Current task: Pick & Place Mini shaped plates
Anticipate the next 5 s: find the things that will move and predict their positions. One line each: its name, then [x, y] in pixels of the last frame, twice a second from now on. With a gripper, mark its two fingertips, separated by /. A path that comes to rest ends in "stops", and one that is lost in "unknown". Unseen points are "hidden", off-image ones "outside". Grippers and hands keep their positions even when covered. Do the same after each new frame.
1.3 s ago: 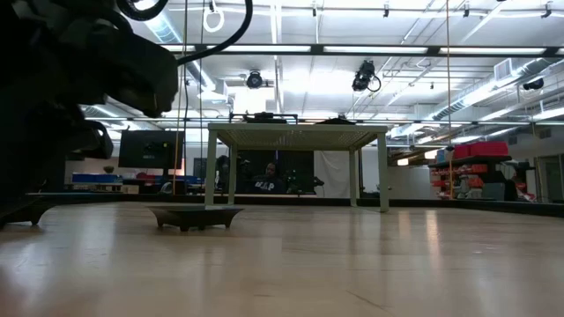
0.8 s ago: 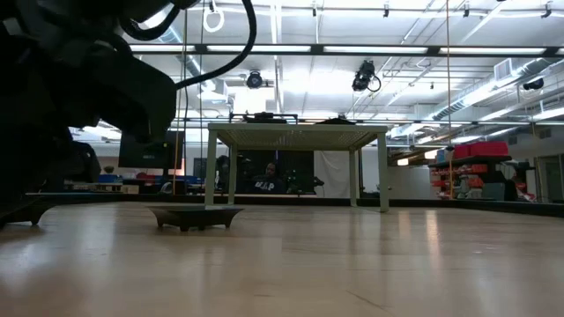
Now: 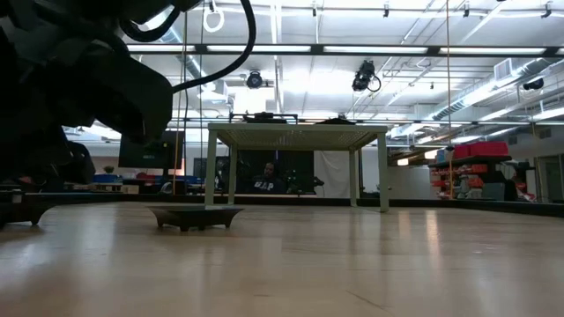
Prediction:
black oval mini plate: [11, 179] [87, 153] [163, 128] [240, 102] [273, 88] [275, 80] [268, 89] [268, 97] [267, 105] [264, 115] [264, 117]
robot's left gripper: outside outside [125, 127]/[125, 127] [228, 104]/[229, 104] [270, 89]/[270, 89] [266, 82]/[267, 82] [253, 96]/[253, 96] [262, 102]/[263, 102] [263, 106]/[264, 105] [263, 108]/[265, 103] [272, 91]/[275, 83]

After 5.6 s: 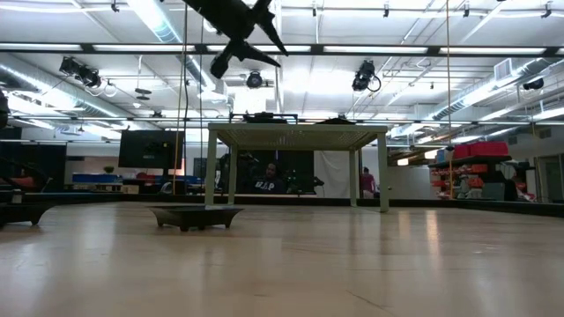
robot's left gripper: [282, 64]/[289, 54] [262, 71]/[270, 61] [206, 139]/[225, 116] [166, 158]/[189, 133] [182, 173]/[205, 154] [173, 205]/[197, 192] [170, 211]/[193, 199] [176, 217]/[199, 207] [173, 216]/[187, 210] [171, 224]/[182, 219] [173, 222]/[175, 221]

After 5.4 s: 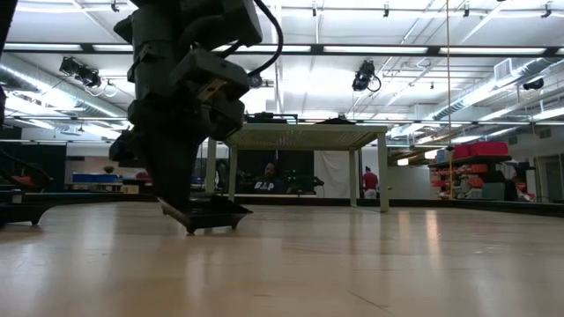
black square footed mini plate: [204, 214] [215, 195] [275, 145] [325, 85] [326, 73] [329, 78] [333, 85] [334, 94] [334, 101] [334, 104] [335, 113]
robot's left gripper: [178, 210]/[180, 209] [186, 195]/[188, 194] [256, 144]/[258, 143] [312, 89]/[313, 88] [316, 73]/[316, 72] [321, 88]/[322, 87] [325, 97]/[326, 96] [325, 103]/[326, 102] [323, 104]/[324, 104] [324, 110]/[324, 110] [323, 111]/[325, 109]

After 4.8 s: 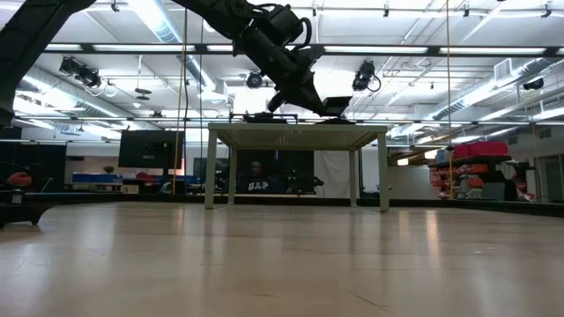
black square footed mini plate: [334, 106] [337, 121] stops
robot's left gripper: [323, 110]/[324, 110] [320, 113]/[327, 107] [301, 99]/[308, 91] [275, 106]/[281, 97] [221, 133]/[228, 122] [97, 155]/[117, 139] outside outside outside outside outside

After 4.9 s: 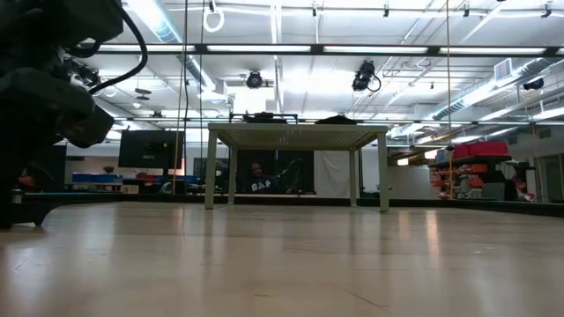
black square footed mini plate: [16, 215] [7, 215] [78, 178] [148, 141] [218, 109] [283, 93] [308, 82] [334, 70] [332, 92] [331, 101] [332, 112]
robot's left gripper: outside outside outside [76, 147]/[77, 147] [209, 97]/[209, 97] [270, 88]/[270, 88] [312, 78]/[312, 78] [326, 68]/[326, 67] [325, 97]/[326, 97] [324, 99]/[324, 98] [321, 102]/[323, 99]

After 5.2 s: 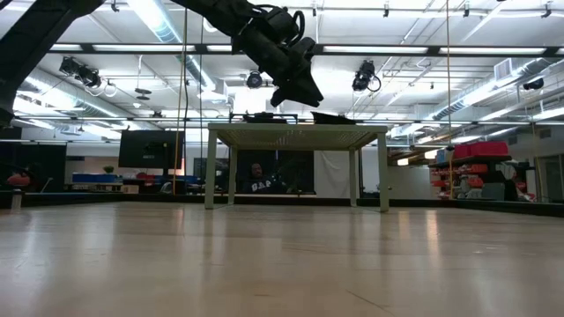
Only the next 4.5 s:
robot's left gripper: [319, 104]/[323, 99] [317, 107]/[322, 102] [312, 113]/[313, 112] [314, 116]/[314, 116] [316, 115]/[317, 115] [321, 112]/[321, 112] [330, 93]/[330, 92] [325, 99]/[323, 101] [326, 105]/[323, 109] [328, 106]/[325, 111]

